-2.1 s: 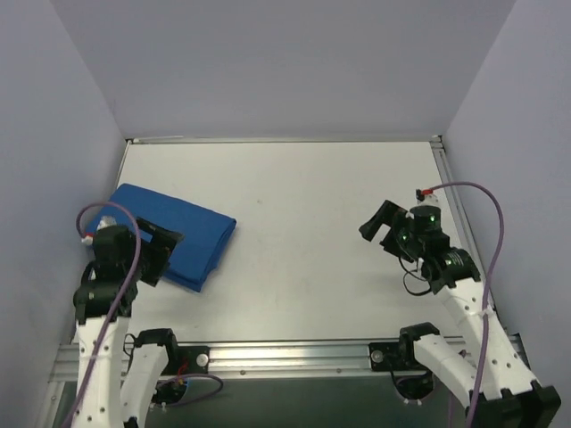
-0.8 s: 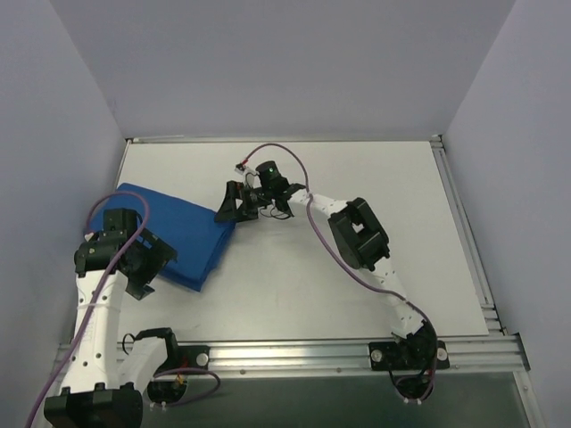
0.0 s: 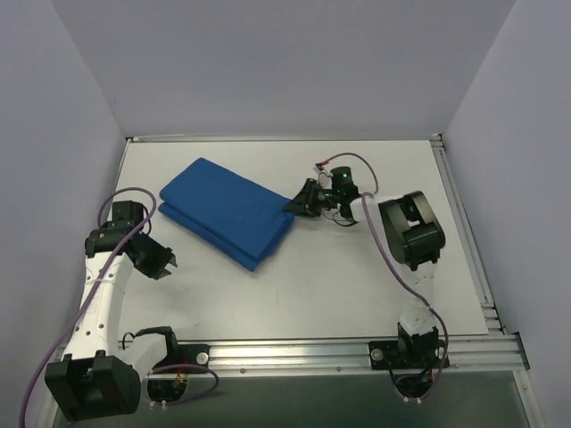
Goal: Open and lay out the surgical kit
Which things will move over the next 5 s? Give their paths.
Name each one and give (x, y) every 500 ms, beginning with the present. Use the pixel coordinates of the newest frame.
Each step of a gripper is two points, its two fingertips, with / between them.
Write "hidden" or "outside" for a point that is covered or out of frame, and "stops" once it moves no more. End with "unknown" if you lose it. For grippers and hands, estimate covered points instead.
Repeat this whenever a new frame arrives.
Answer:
blue surgical wrap cloth: (227, 213) (277, 201) (273, 206) (271, 206) (271, 206) (272, 206) (280, 209) (302, 209) (313, 209) stops
left gripper: (176, 264)/(167, 275) (223, 238)/(219, 243) (232, 211)/(222, 218) (234, 208)/(217, 219) (243, 202)/(226, 214) (247, 208)/(243, 211) (324, 183)/(320, 185) (336, 207)/(310, 209) (292, 187)/(264, 188) (275, 209)/(254, 211) (273, 212)/(253, 214)
right gripper: (285, 210)/(288, 212) (316, 225)/(320, 228) (300, 232)/(313, 238) (294, 226)/(319, 233) (302, 221)/(326, 224) (303, 221)/(328, 226) (349, 205)/(376, 220) (373, 196)/(398, 211) (340, 206)/(366, 213) (314, 227)/(337, 227) (318, 232)/(336, 233)

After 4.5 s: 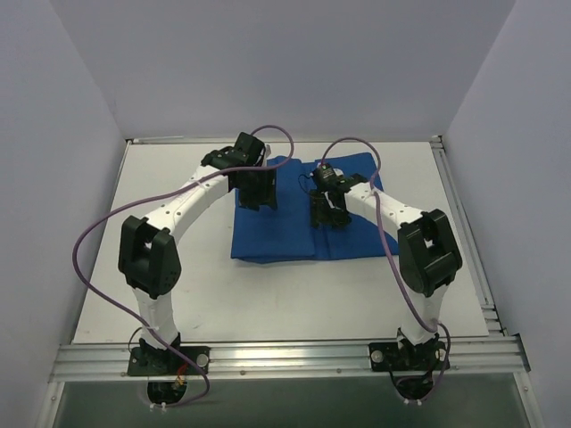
blue surgical wrap cloth: (313, 209) (313, 209) (313, 209) (313, 209) (328, 208) (344, 208) (344, 208) (344, 208) (344, 208) (342, 208) (313, 210)
left gripper: (275, 209)/(254, 210) (273, 212)/(253, 214) (272, 216)/(251, 218) (269, 224)/(249, 226) (268, 223)/(248, 225) (279, 224)/(257, 225) (306, 235)/(284, 234) (330, 245)/(309, 242) (318, 237)/(309, 237) (275, 197)/(266, 198) (200, 219)/(176, 225)
right gripper: (314, 226)/(337, 227) (318, 232)/(336, 233) (322, 238)/(334, 238) (333, 237)/(340, 237) (393, 221)/(399, 222) (427, 214)/(436, 217) (399, 219)/(416, 225) (373, 224)/(398, 233) (374, 224)/(399, 232) (374, 221)/(398, 230) (364, 218)/(389, 225)

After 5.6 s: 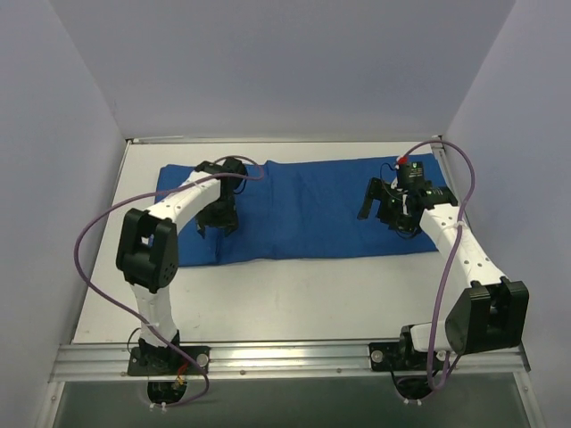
blue surgical wrap cloth: (305, 210) (305, 210) (305, 210) (294, 211) (276, 211) (271, 211) (273, 211) (277, 210) stops
left gripper: (227, 235)/(203, 237) (226, 244)/(212, 244) (203, 233)/(196, 235) (169, 221)/(156, 224) (140, 217)/(119, 221) (159, 223)/(153, 225) (174, 231)/(169, 234) (181, 227)/(176, 230) (184, 227)/(180, 229) (185, 223)/(182, 226) (190, 209)/(186, 212)
right gripper: (360, 218)/(385, 224) (360, 218)/(385, 224) (359, 218)/(383, 224) (354, 220)/(379, 225) (350, 221)/(374, 224) (368, 222)/(377, 223) (382, 221)/(388, 223) (394, 217)/(403, 221) (407, 213)/(419, 218) (420, 200)/(432, 208) (420, 177)/(435, 188)

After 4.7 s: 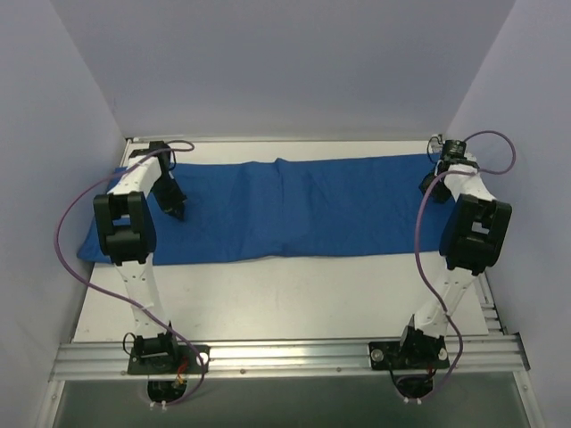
left gripper: (184, 217)/(180, 219) (195, 203)/(191, 205) (201, 204)/(197, 207) (203, 205)/(200, 207) (205, 205)/(202, 208) (205, 205)/(202, 208) (205, 205)/(202, 208) (205, 205)/(202, 208) (205, 206)/(200, 209) (202, 206)/(196, 209) (185, 198)/(175, 205)
right gripper: (421, 189)/(437, 201) (419, 168)/(433, 177) (419, 160)/(433, 169) (420, 157)/(433, 167) (423, 157)/(433, 166) (426, 160)/(432, 165) (427, 160)/(431, 164) (428, 160)/(431, 162) (426, 158)/(429, 160) (402, 201)/(407, 204) (423, 244)/(432, 255)

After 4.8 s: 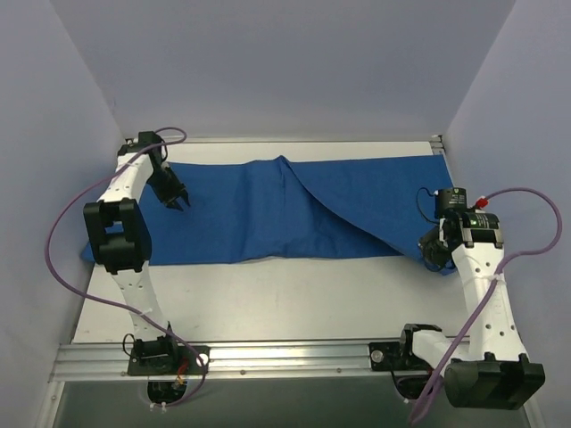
left gripper: (190, 205)/(181, 210) (176, 186)/(164, 194) (174, 193)/(161, 202) (173, 199)/(159, 208) (171, 202)/(158, 211) (166, 209)/(152, 218) (154, 226)/(139, 233) (142, 244)/(125, 248) (139, 259)/(123, 264) (153, 269)/(141, 278) (161, 275)/(154, 284)
right gripper: (420, 247)/(425, 251) (428, 239)/(447, 263) (333, 190)/(353, 197) (282, 166)/(300, 166) (278, 167)/(289, 168) (279, 174)/(286, 175) (280, 194)/(293, 194) (281, 214)/(301, 212) (287, 227)/(311, 224) (304, 223)/(328, 222) (318, 215)/(343, 216)

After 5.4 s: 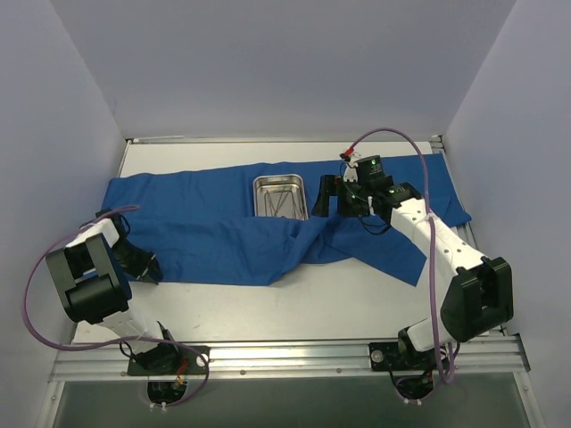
blue surgical wrap cloth: (278, 221) (278, 221) (280, 221) (281, 221) (282, 220) (282, 220) (281, 219) (281, 219) (281, 224) (283, 231) (284, 237)
left gripper: (161, 277)/(157, 284) (161, 277)/(158, 279) (157, 264)/(154, 268) (162, 249)/(159, 252) (160, 239)/(156, 243) (158, 236)/(155, 239) (152, 234)/(148, 238) (146, 235)/(142, 240) (144, 250)/(140, 255) (142, 266)/(137, 272) (135, 282)/(130, 287)
right gripper: (318, 215)/(343, 216) (321, 214)/(346, 216) (350, 209)/(376, 221) (388, 246)/(421, 270) (394, 258)/(416, 276) (404, 260)/(414, 269) (424, 237)/(430, 243) (442, 215)/(446, 219) (454, 201)/(457, 205) (466, 218)/(469, 222) (473, 239)/(476, 243)

